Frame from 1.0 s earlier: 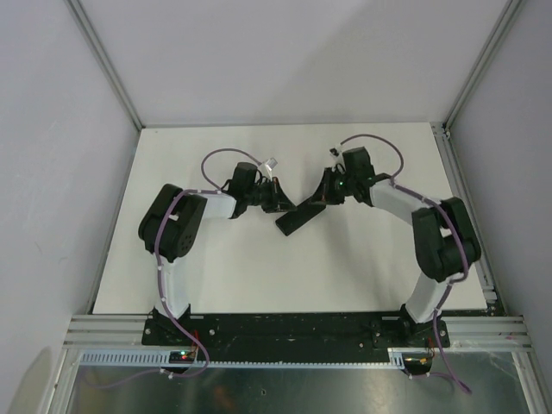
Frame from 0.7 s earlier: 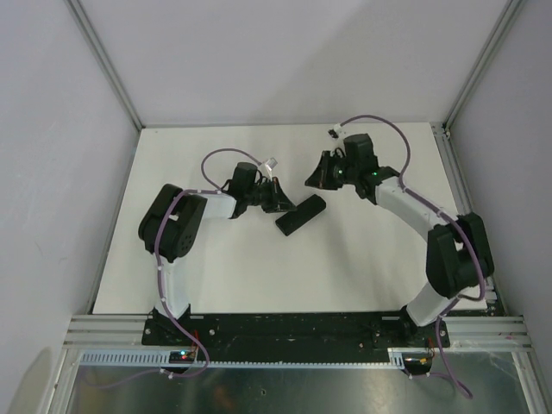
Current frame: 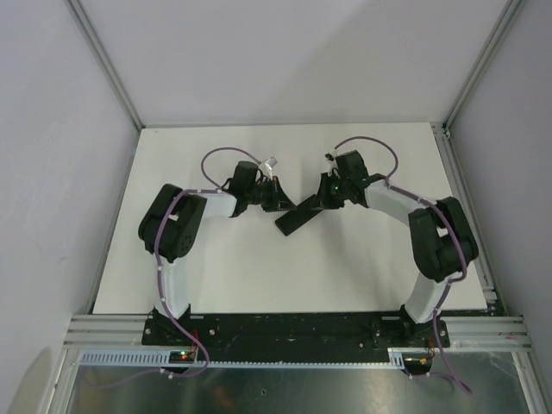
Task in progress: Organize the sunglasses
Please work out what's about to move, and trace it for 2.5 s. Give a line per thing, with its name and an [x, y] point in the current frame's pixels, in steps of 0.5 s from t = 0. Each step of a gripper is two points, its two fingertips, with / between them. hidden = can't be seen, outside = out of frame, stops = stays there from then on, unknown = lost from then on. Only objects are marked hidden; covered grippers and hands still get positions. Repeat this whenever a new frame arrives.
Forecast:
robot's left gripper: [296, 208]/[296, 208] [296, 207]/[296, 207] [296, 206]/[297, 205] [295, 203]/[295, 203] [288, 191]/[290, 190] [231, 188]/[255, 187]
robot's right gripper: [312, 207]/[312, 207] [328, 198]/[328, 198] [327, 209]/[327, 209] [320, 214]/[320, 214] [316, 220]/[319, 220] [353, 194]/[380, 195]

